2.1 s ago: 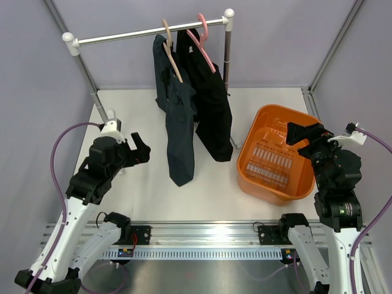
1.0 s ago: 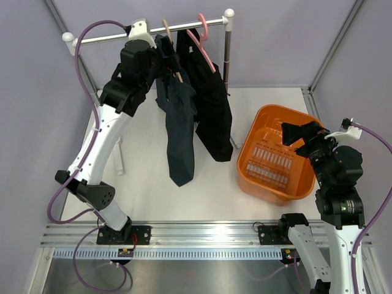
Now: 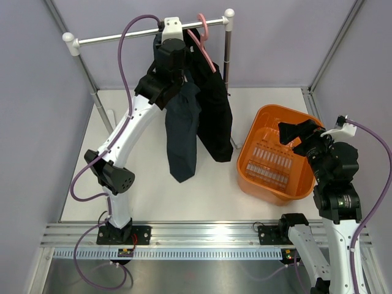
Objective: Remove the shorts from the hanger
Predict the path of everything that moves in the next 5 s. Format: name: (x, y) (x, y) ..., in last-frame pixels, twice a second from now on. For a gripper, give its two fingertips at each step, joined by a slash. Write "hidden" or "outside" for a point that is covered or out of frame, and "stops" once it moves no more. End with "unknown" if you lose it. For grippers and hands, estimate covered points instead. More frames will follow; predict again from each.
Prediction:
dark teal shorts: (179, 112) (178, 112) (177, 113) (177, 111) (176, 110) (171, 119) (166, 134) (159, 150) (153, 176) (153, 184) (153, 183)
beige hanger: hidden hidden hidden hidden hidden hidden hidden (160, 104) (159, 136) (162, 147) (161, 143)
robot's left gripper: (171, 54)/(176, 53) (167, 54)/(174, 53) (164, 53)/(174, 52) (164, 55)/(173, 54) (168, 55)/(170, 55) (166, 53)/(168, 53) (159, 54)/(160, 54) (161, 91)/(163, 92) (163, 126)/(164, 126) (166, 136)/(167, 136) (165, 136)/(166, 137)
robot's right gripper: (281, 123)/(299, 131) (280, 122)/(298, 130) (280, 122)/(299, 130) (280, 122)/(299, 130) (280, 123)/(299, 130) (279, 123)/(298, 131) (279, 123)/(298, 130) (266, 121)/(282, 125) (211, 130)/(228, 126) (184, 127)/(203, 123) (191, 125)/(196, 124)

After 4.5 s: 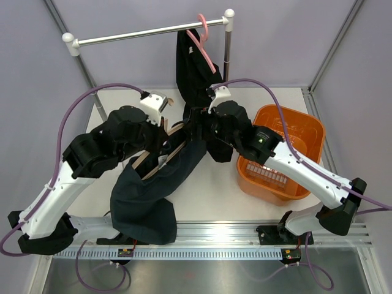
dark teal shorts: (153, 184) (153, 183) (153, 182) (149, 184) (148, 185) (155, 192) (164, 194) (214, 156) (293, 119) (281, 134) (265, 144)
beige hanger: (162, 147) (161, 143) (161, 140) (158, 142) (156, 138) (159, 130) (154, 122) (135, 119) (132, 129) (134, 131) (136, 126)
robot's left gripper: (166, 136)/(167, 136) (165, 136)/(166, 137) (161, 139)/(162, 139) (157, 140)/(158, 141) (153, 138)/(154, 139) (160, 129)/(161, 129) (152, 108)/(153, 108) (130, 109)/(132, 109) (129, 118)/(130, 118) (130, 119)/(131, 119) (135, 119)/(136, 118)
robot's right gripper: (184, 127)/(203, 123) (191, 125)/(196, 124) (195, 112)/(195, 112) (200, 110)/(200, 110) (197, 114)/(197, 114) (188, 131)/(188, 131) (174, 149)/(174, 149) (227, 89)/(227, 89) (374, 62)/(374, 62) (289, 72)/(289, 72) (298, 113)/(298, 113)

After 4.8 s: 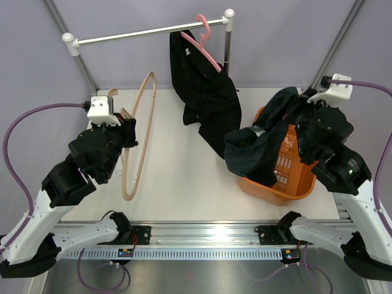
dark teal shorts: (263, 139) (266, 149) (268, 158) (269, 164) stops
beige hanger: (135, 133) (136, 119) (137, 105) (134, 87) (133, 71) (131, 70) (123, 77) (123, 77) (118, 77) (120, 77) (122, 77)
robot's left gripper: (133, 119)/(134, 119) (138, 113)/(139, 113) (136, 93)/(138, 93) (134, 70)/(135, 70) (130, 54)/(131, 54) (126, 58)/(129, 57) (112, 59)/(123, 56) (110, 64)/(132, 60) (176, 54)/(198, 53) (189, 53)/(215, 52) (193, 51)/(218, 50)
robot's right gripper: (295, 95)/(295, 95) (276, 136)/(277, 136) (259, 140)/(275, 146) (262, 134)/(279, 139) (259, 130)/(276, 135) (258, 130)/(275, 134) (257, 129)/(274, 134) (260, 131)/(276, 135) (261, 133)/(278, 138) (265, 137)/(282, 142) (271, 141)/(288, 145)

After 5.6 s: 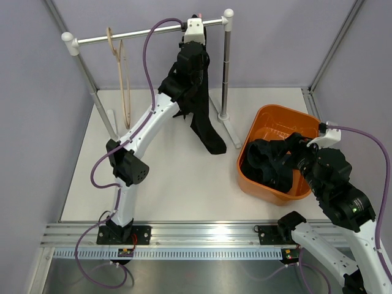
black shorts: (197, 91) (194, 89) (189, 92) (180, 99) (173, 126) (168, 158) (168, 165) (168, 165) (171, 164) (169, 174) (170, 183)
pink hanger: (197, 49) (193, 49) (186, 52) (179, 61) (177, 84) (183, 116) (185, 126) (184, 129) (184, 131) (181, 126) (177, 120)
robot's left gripper: (193, 48)/(198, 47) (192, 48)/(192, 48) (185, 45)/(185, 45) (178, 52)/(179, 52) (181, 75)/(182, 75) (188, 114)/(189, 115) (190, 124)/(190, 125) (187, 129)/(188, 130) (183, 133)/(184, 133) (175, 129)/(175, 129) (173, 116)/(174, 116)
robot's right gripper: (271, 141)/(288, 145) (271, 141)/(288, 145) (271, 139)/(289, 143) (268, 137)/(286, 141) (260, 130)/(278, 134) (233, 124)/(248, 125) (214, 122)/(229, 121) (222, 116)/(222, 116) (236, 107)/(236, 107) (231, 120)/(231, 120) (181, 152)/(181, 152)

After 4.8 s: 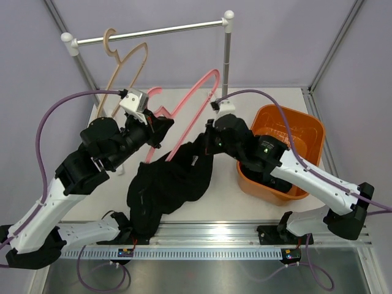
black shorts: (167, 183) (177, 183) (274, 120) (312, 138) (282, 148) (273, 159) (271, 162) stops
pink hanger: (178, 120) (173, 121) (165, 126) (165, 129) (167, 131) (166, 121) (164, 104) (167, 81) (159, 63) (154, 66) (151, 69)
robot's left gripper: (172, 120)/(173, 120) (171, 112)/(172, 112) (160, 115)/(161, 116) (165, 119)/(166, 119) (167, 120)/(168, 120) (166, 108)/(167, 108) (162, 93)/(163, 93) (169, 67)/(170, 67) (156, 49)/(157, 49) (151, 53)/(152, 53) (150, 54)/(155, 54)
robot's right gripper: (201, 140)/(201, 140) (200, 129)/(200, 129) (382, 63)/(382, 63) (298, 85)/(298, 85) (297, 90)/(297, 90) (268, 164)/(269, 165) (264, 150)/(278, 154) (269, 147)/(283, 150) (272, 149)/(287, 152) (269, 150)/(284, 153) (268, 151)/(282, 154)

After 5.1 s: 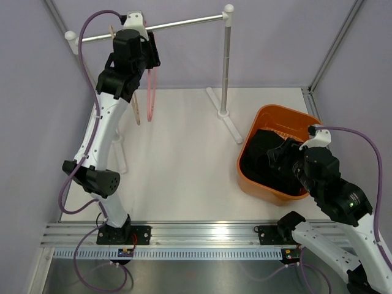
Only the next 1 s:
robot's left gripper: (145, 53)/(156, 52) (144, 58)/(164, 58) (174, 127)/(192, 138)
robot's right gripper: (268, 151)/(283, 154) (267, 149)/(282, 152) (260, 142)/(276, 144)

